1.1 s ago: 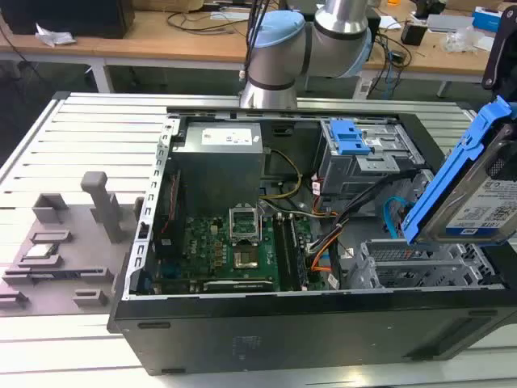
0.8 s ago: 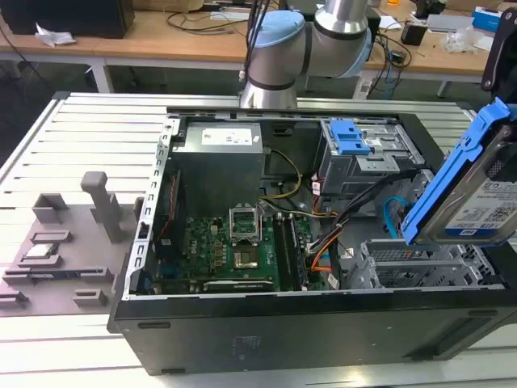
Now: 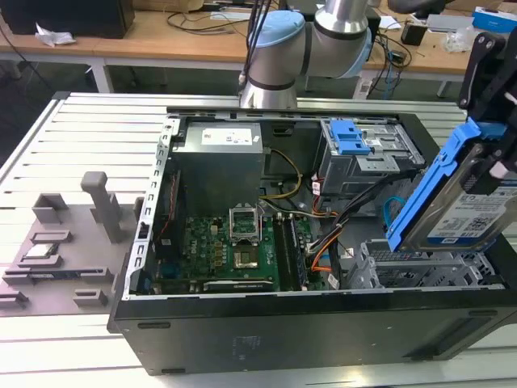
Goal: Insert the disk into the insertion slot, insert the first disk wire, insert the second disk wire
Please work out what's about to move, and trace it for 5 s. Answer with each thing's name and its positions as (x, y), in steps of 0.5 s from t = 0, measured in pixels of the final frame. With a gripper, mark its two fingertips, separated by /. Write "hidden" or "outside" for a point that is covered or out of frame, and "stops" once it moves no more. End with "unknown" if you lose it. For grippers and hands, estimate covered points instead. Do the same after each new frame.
hard disk in blue caddy: (472, 192) (465, 196) (458, 200) (451, 204) (446, 207) (444, 209) (443, 211) (441, 214) (435, 221) (425, 237) (415, 253)
black Robotiq gripper: (479, 189)/(474, 179) (470, 194)/(465, 184) (461, 198)/(456, 188) (452, 203)/(447, 193) (443, 207)/(439, 197) (440, 211)/(436, 201) (439, 213)/(435, 204) (437, 217)/(433, 207) (436, 219)/(431, 208) (436, 220)/(429, 206) (436, 220)/(427, 203)

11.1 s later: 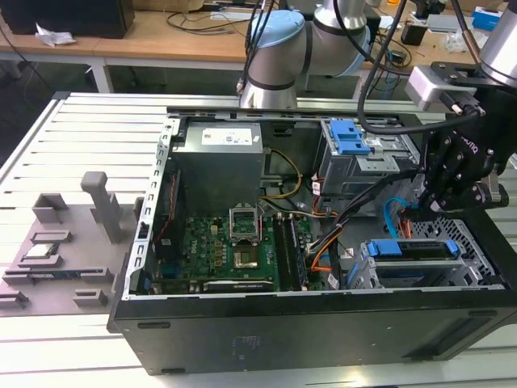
red and orange disk power wire: (410, 222) (411, 223) (414, 227) (418, 231) stops
black Robotiq gripper: (424, 217)/(420, 210) (425, 220)/(421, 213) (430, 229)/(425, 223) (436, 242)/(431, 236) (436, 244)/(430, 237) (434, 245)/(428, 238) (433, 246)/(428, 239) (433, 247)/(427, 239) (436, 245)/(428, 233) (442, 236)/(433, 224) (445, 228)/(436, 217)

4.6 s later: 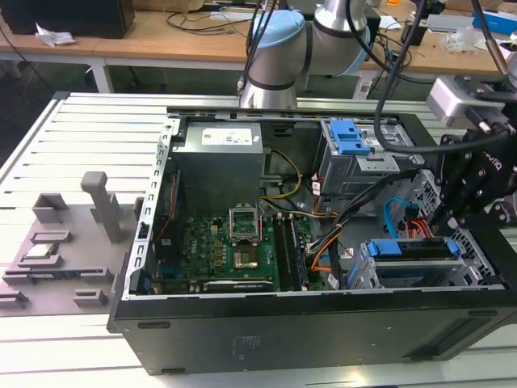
black Robotiq gripper: (443, 234)/(434, 222) (445, 227)/(437, 216) (447, 219)/(440, 210) (450, 217)/(440, 206) (452, 219)/(439, 203) (444, 215)/(431, 198) (426, 213)/(415, 198) (416, 216)/(406, 200) (410, 218)/(402, 205) (408, 218)/(402, 209) (410, 224)/(405, 216)

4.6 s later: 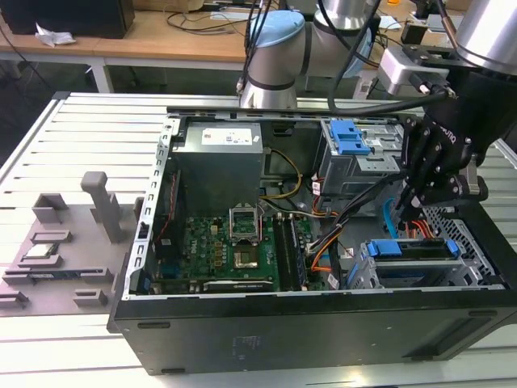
blue disk data wire: (395, 213) (397, 216) (398, 219) (400, 221) stops
black Robotiq gripper: (408, 217)/(402, 209) (411, 226)/(405, 218) (414, 234)/(408, 226) (417, 241)/(411, 233) (419, 243)/(413, 236) (419, 244)/(414, 237) (420, 245)/(414, 237) (423, 239)/(417, 230) (427, 232)/(419, 222) (430, 225)/(422, 214) (433, 219)/(424, 207)

